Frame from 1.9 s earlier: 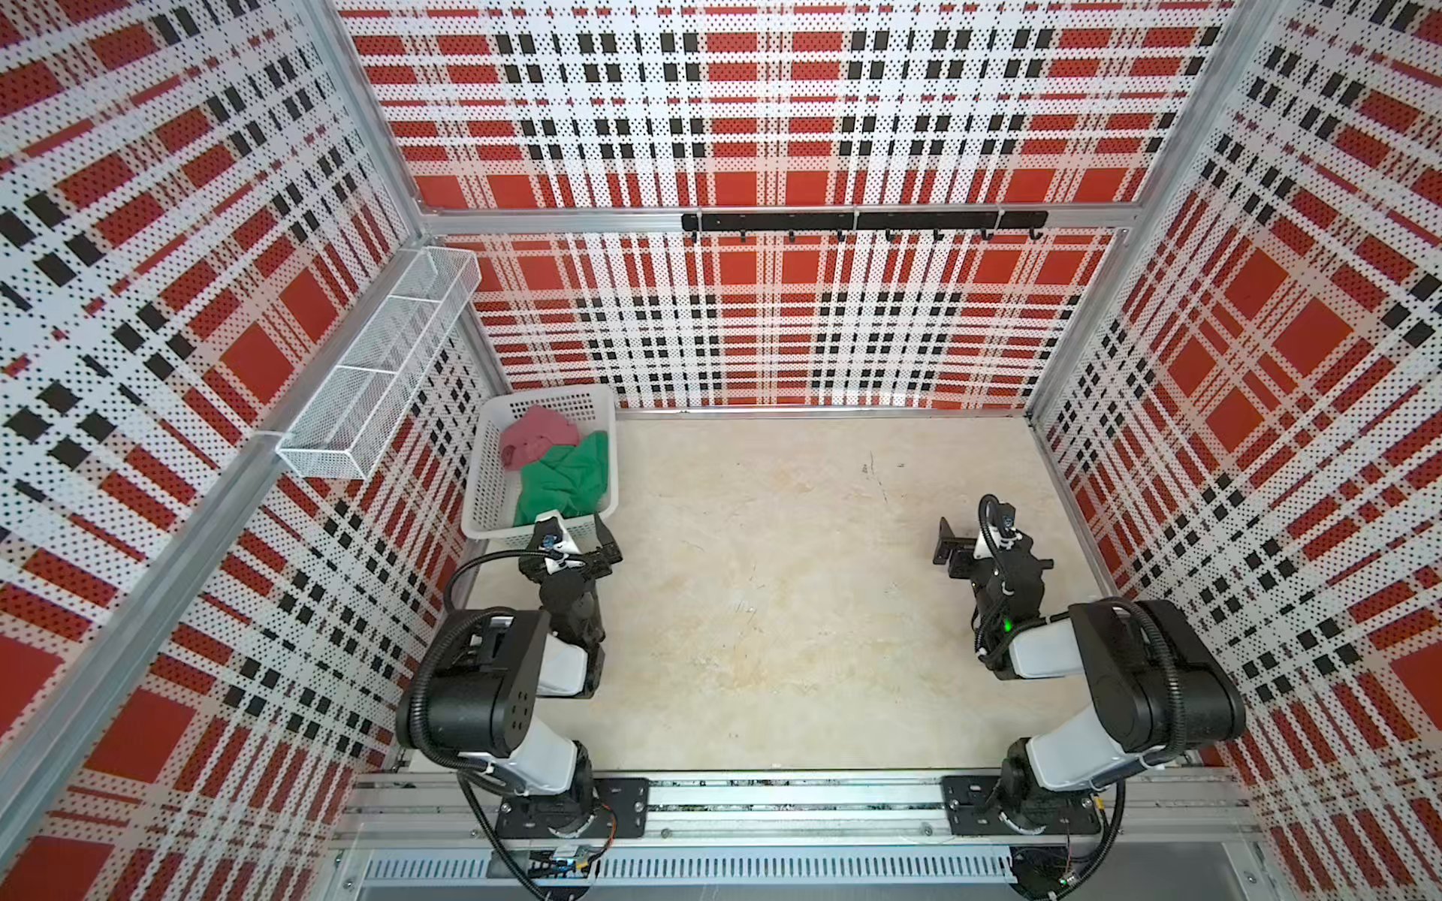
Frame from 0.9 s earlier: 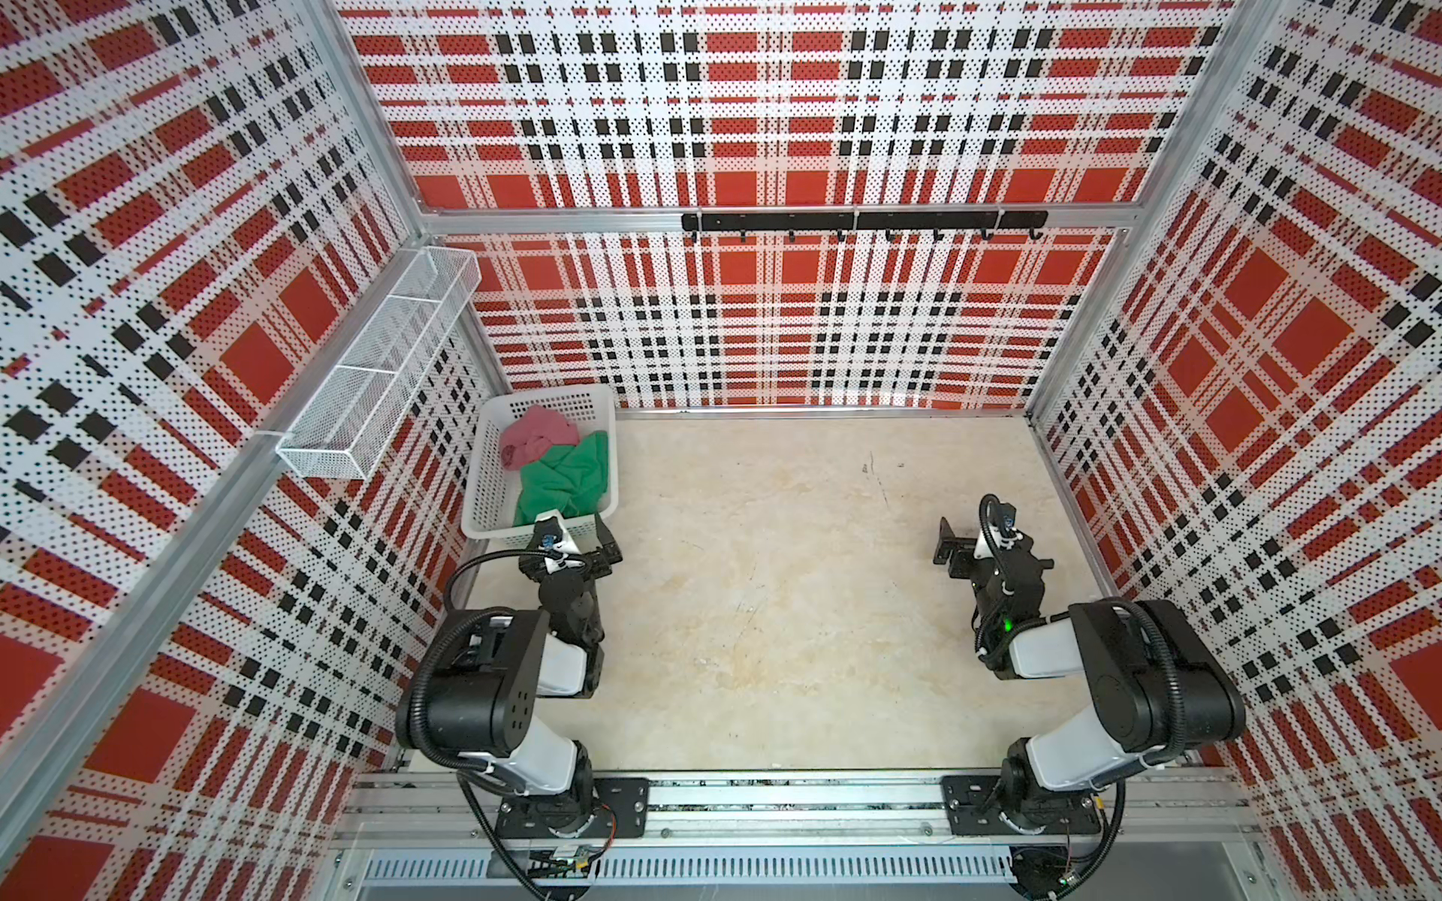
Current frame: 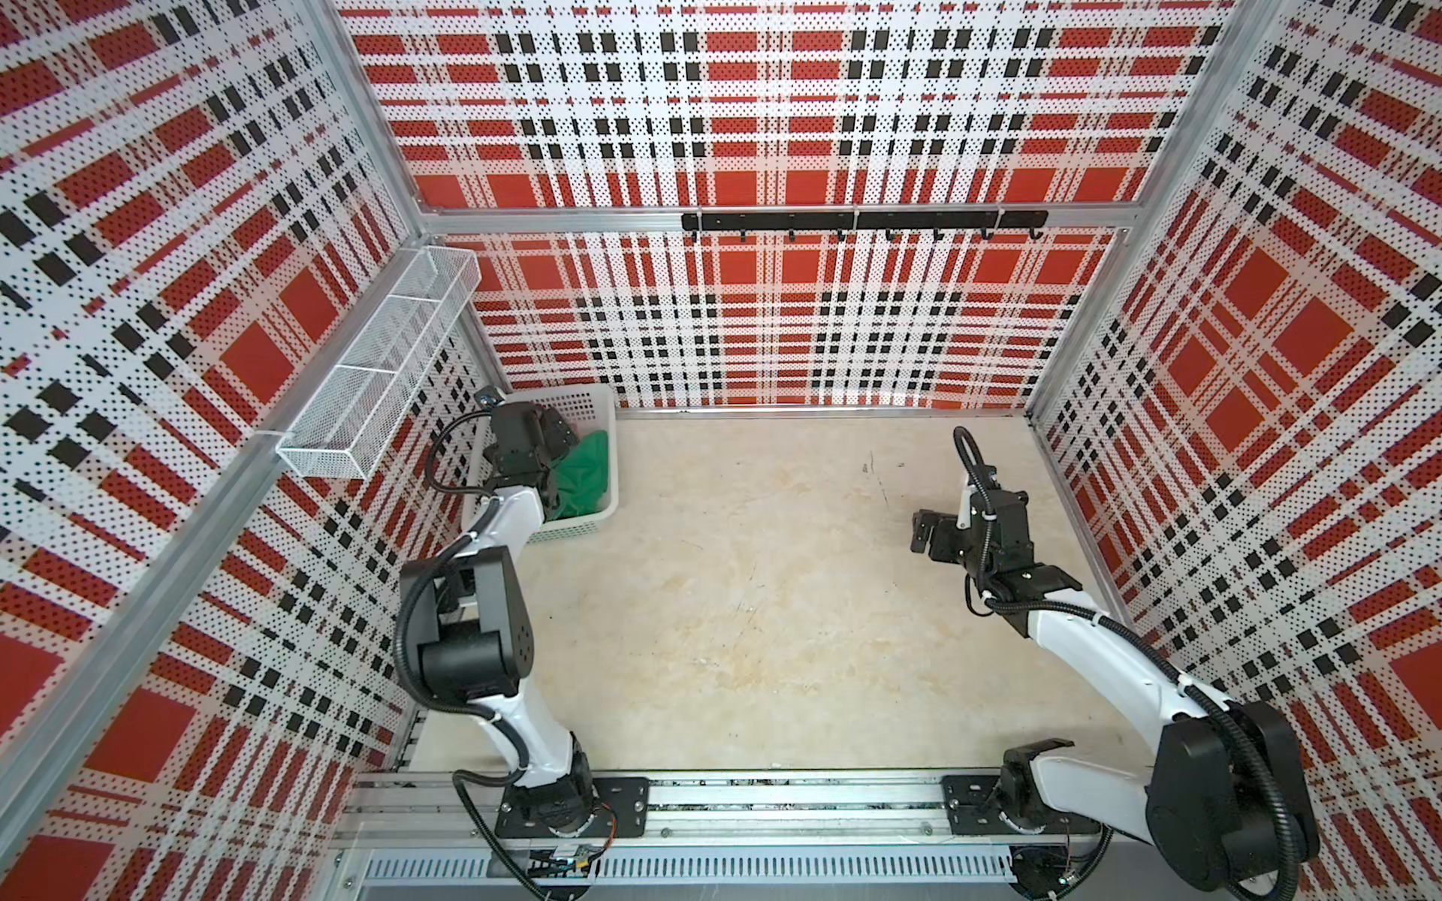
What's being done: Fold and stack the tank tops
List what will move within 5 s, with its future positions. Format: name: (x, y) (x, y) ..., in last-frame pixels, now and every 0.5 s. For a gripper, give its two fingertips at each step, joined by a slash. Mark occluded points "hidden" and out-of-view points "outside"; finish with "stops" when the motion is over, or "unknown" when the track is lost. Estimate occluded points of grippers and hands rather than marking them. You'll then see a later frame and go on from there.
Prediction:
green tank top: (566, 480) (566, 480) (585, 442) (754, 479) (773, 514) (762, 525) stops
robot's left gripper: (511, 444)/(553, 418) (541, 474)/(547, 470) (599, 384)/(601, 384) (724, 348)/(726, 348) (696, 425)/(737, 419) (776, 488)/(794, 490) (814, 587)/(839, 589) (816, 581)/(838, 582) (815, 583)/(833, 584) (819, 583)/(821, 583) (806, 577)/(807, 577)
robot's right gripper: (915, 519)/(971, 526) (913, 538)/(969, 545) (909, 526)/(964, 535) (921, 506)/(975, 519) (913, 529)/(965, 542) (900, 555)/(948, 566) (903, 551)/(956, 564) (896, 555)/(948, 567) (858, 578)/(906, 583) (852, 580)/(889, 583) (846, 589)/(860, 590)

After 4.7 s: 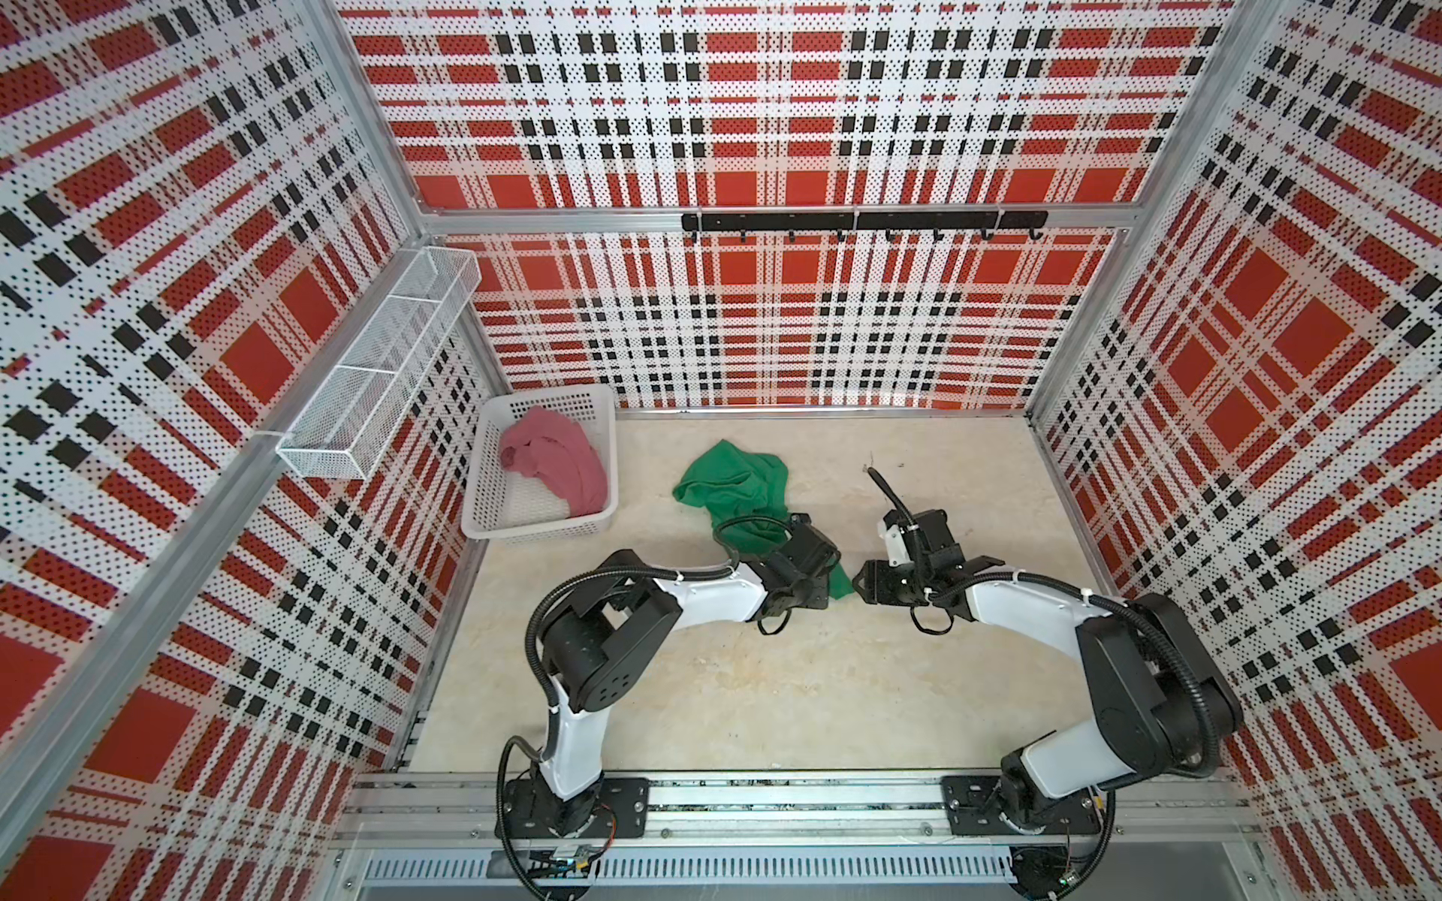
green tank top: (762, 525) (762, 525) (762, 525) (762, 525) (762, 525) (765, 528) (768, 537) (715, 526) (682, 544) (669, 536) (707, 533)
robot's left gripper: (810, 584)/(811, 584) (807, 576)/(822, 575) (814, 580)/(832, 582) (818, 582)/(824, 583) (808, 573)/(810, 573) (724, 547)/(726, 547) (669, 579)/(671, 579) (646, 391)/(648, 390) (708, 448)/(710, 447) (637, 445)/(639, 445) (637, 478)/(639, 477)
robot's right gripper: (852, 585)/(875, 587) (845, 588)/(859, 589) (847, 584)/(858, 585) (847, 583)/(859, 585) (848, 584)/(854, 585) (864, 568)/(866, 569) (917, 536)/(919, 536) (924, 422)/(927, 423) (854, 562)/(856, 562) (713, 548)/(715, 548) (720, 552)/(722, 552)

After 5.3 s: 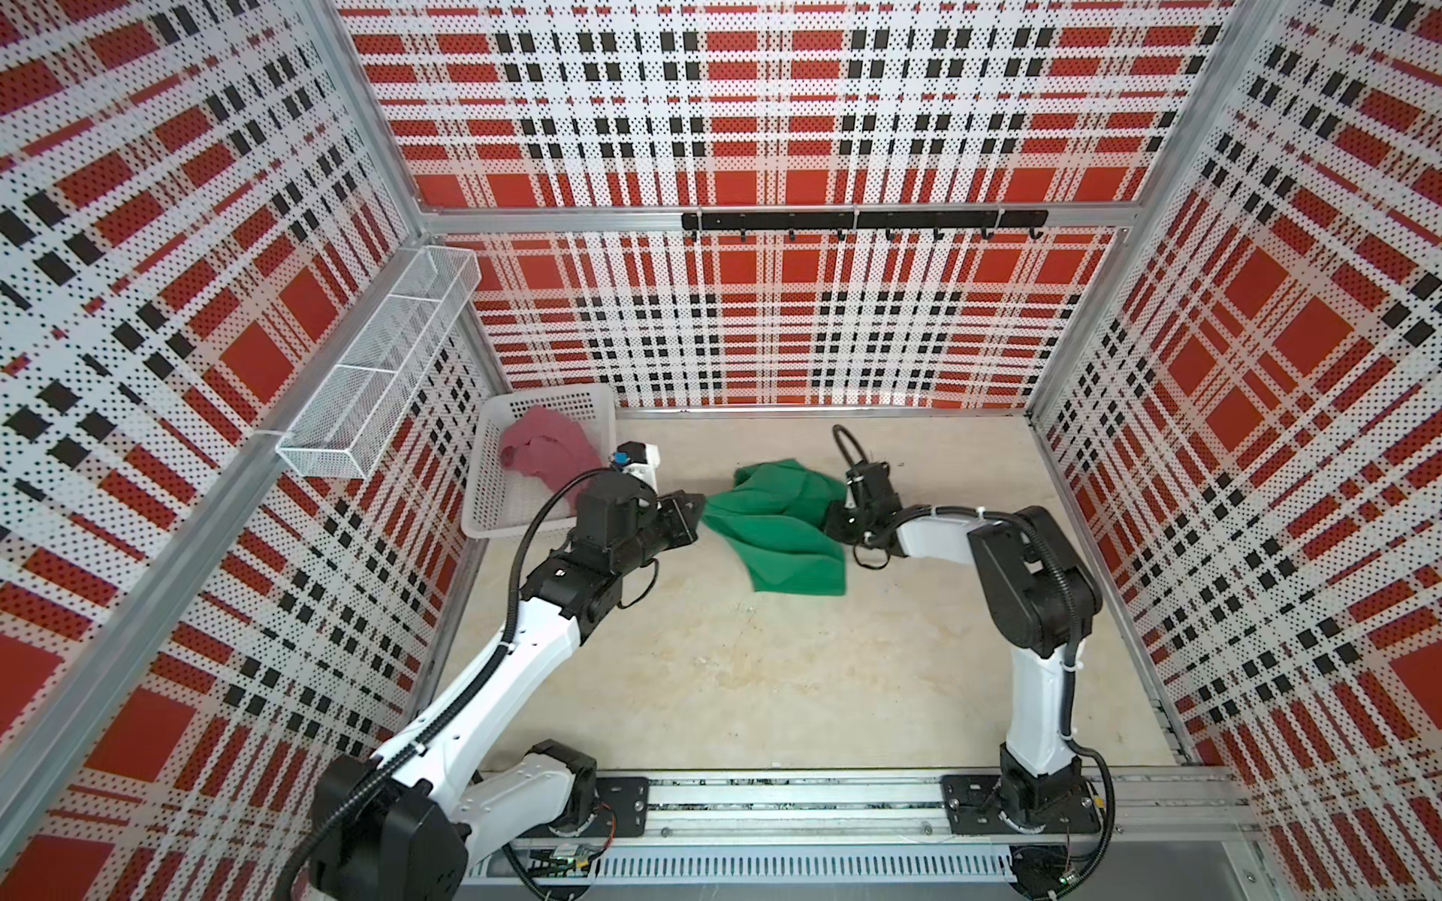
green tank top: (780, 525) (811, 556) (807, 564) (807, 565) (814, 528) (791, 463) (773, 435) (785, 437) (792, 405) (791, 498) (802, 562)
robot's left gripper: (704, 502)/(706, 501) (692, 607)/(693, 607) (683, 624)/(685, 624) (682, 625)/(684, 624) (686, 526)/(688, 525) (637, 297)/(639, 296) (596, 303)/(598, 303) (637, 294)/(640, 294) (643, 326)/(645, 326) (658, 556)/(660, 555) (639, 621)/(658, 603)
robot's right gripper: (828, 523)/(830, 524) (888, 523)/(898, 525) (915, 602)/(938, 611) (896, 604)/(916, 612) (915, 551)/(918, 552) (963, 384)/(967, 385) (979, 354)/(983, 354) (937, 310)/(940, 310) (940, 340)/(943, 340) (929, 564)/(931, 565) (935, 645)/(944, 650)

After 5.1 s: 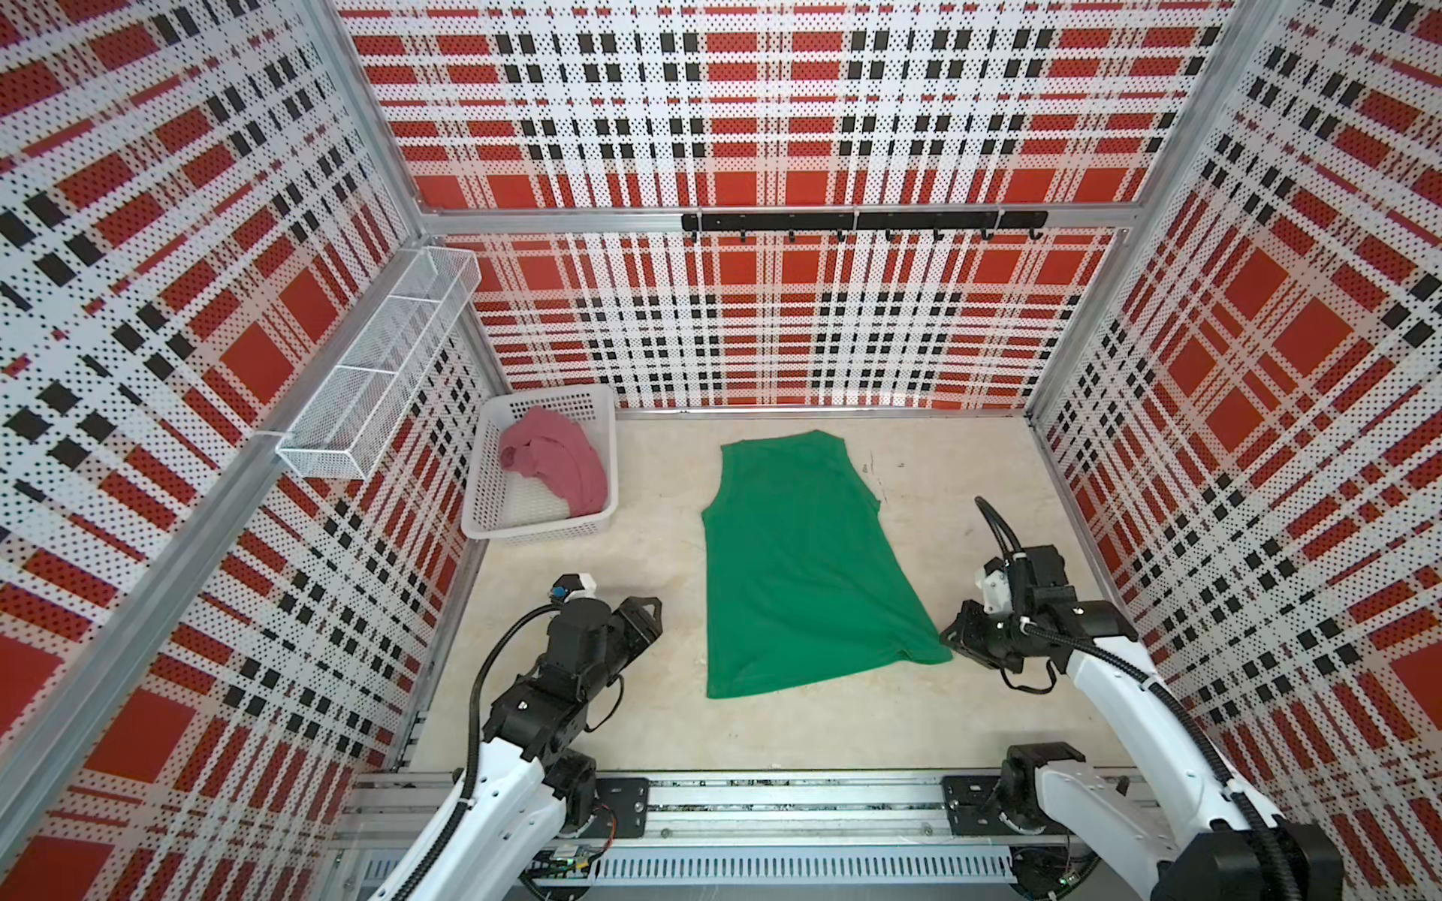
robot's left gripper: (633, 624)/(658, 602) (695, 525)/(722, 515) (737, 553)/(760, 545) (726, 618)/(747, 608) (727, 506)/(751, 496) (795, 475)/(812, 477) (811, 493)/(825, 496) (781, 490)/(794, 488) (749, 491)/(763, 485) (736, 482)/(748, 475) (733, 477)/(744, 469)
robot's right gripper: (941, 637)/(952, 643) (902, 600)/(910, 602) (901, 629)/(907, 632) (923, 571)/(934, 575) (908, 537)/(922, 541) (902, 586)/(911, 589) (939, 590)/(948, 594) (945, 573)/(954, 575) (930, 515)/(942, 518) (902, 541)/(908, 543) (915, 493)/(920, 495)

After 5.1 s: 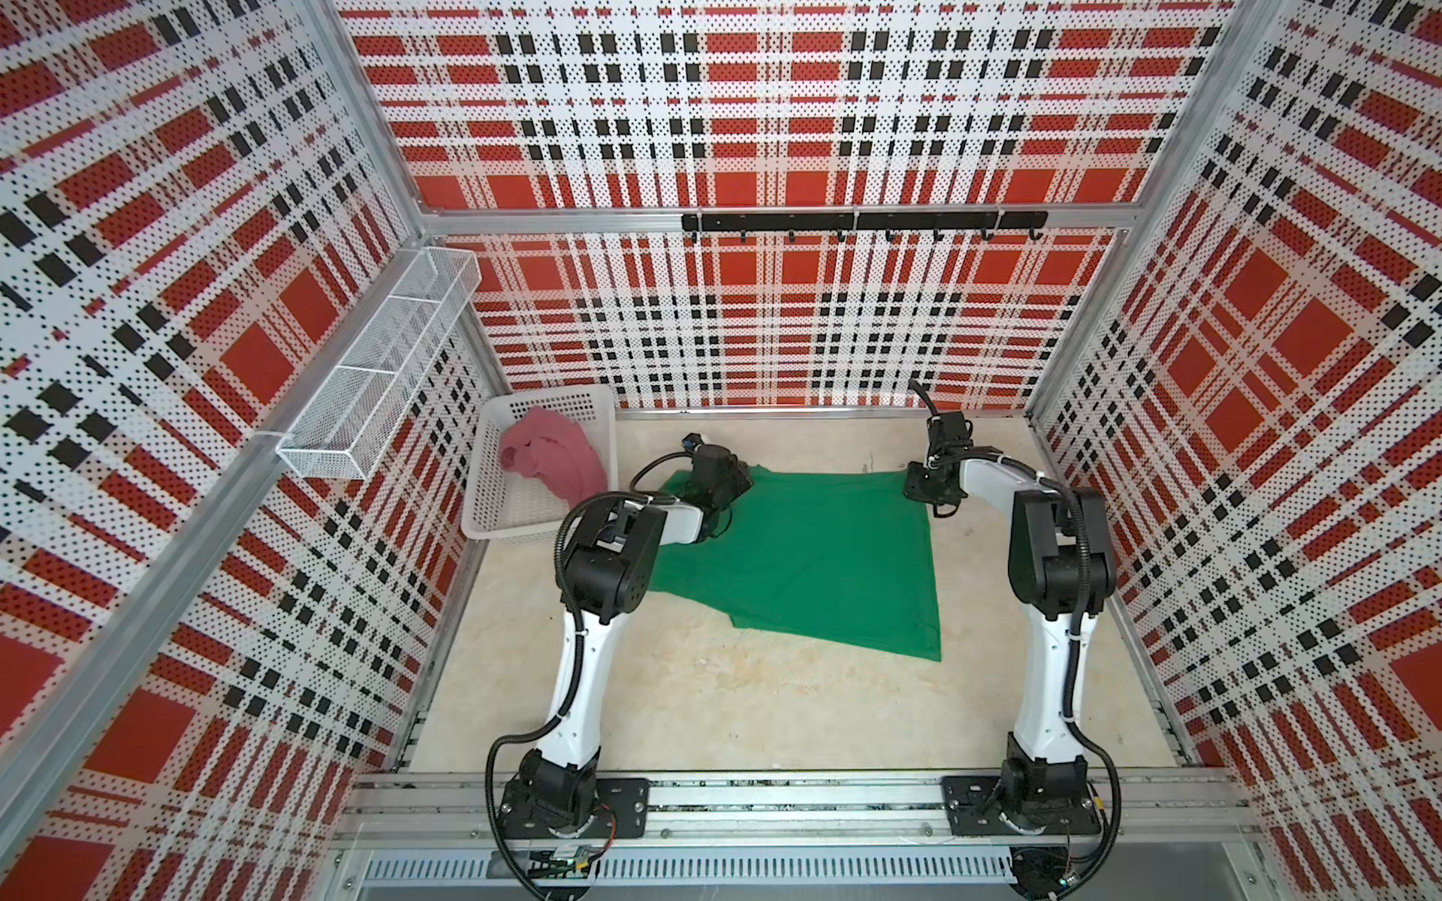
robot's left gripper: (734, 473)/(746, 464) (723, 456)/(753, 446) (707, 597)/(730, 590) (718, 634)/(740, 620) (728, 636)/(743, 624) (735, 630)/(738, 627) (728, 624)/(729, 624) (720, 622)/(720, 621) (720, 582)/(721, 582) (725, 570)/(726, 569) (729, 554)/(730, 554)
robot's right gripper: (915, 491)/(923, 492) (929, 525)/(957, 531) (942, 631)/(962, 637) (933, 635)/(958, 645) (931, 641)/(956, 652) (923, 649)/(943, 658) (934, 658)/(937, 659) (936, 658)/(938, 659) (938, 620)/(941, 621) (932, 576)/(934, 576) (923, 555)/(926, 555)

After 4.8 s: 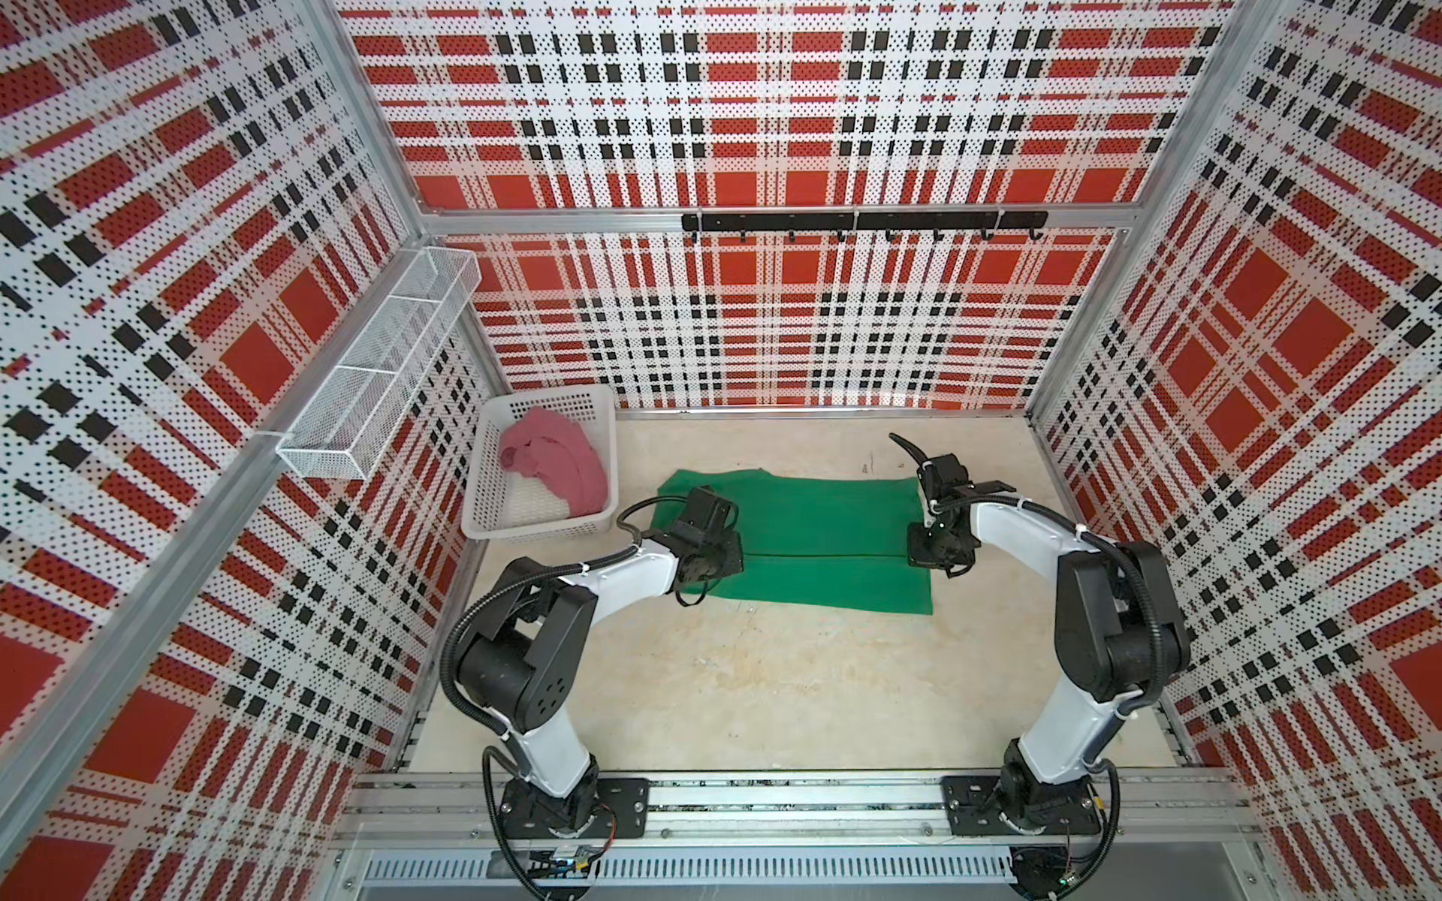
robot's left gripper: (729, 557)/(730, 557) (733, 547)/(734, 547) (737, 532)/(738, 532) (714, 529)/(742, 526) (640, 568)/(665, 562) (631, 579)/(654, 572) (652, 561)/(656, 560) (650, 550)/(651, 549) (641, 565)/(667, 561) (649, 575)/(651, 575) (644, 547)/(645, 547)
robot's right gripper: (926, 561)/(928, 561) (922, 548)/(925, 548) (933, 547)/(935, 548) (931, 536)/(948, 538) (914, 534)/(934, 535) (913, 544)/(933, 546) stops

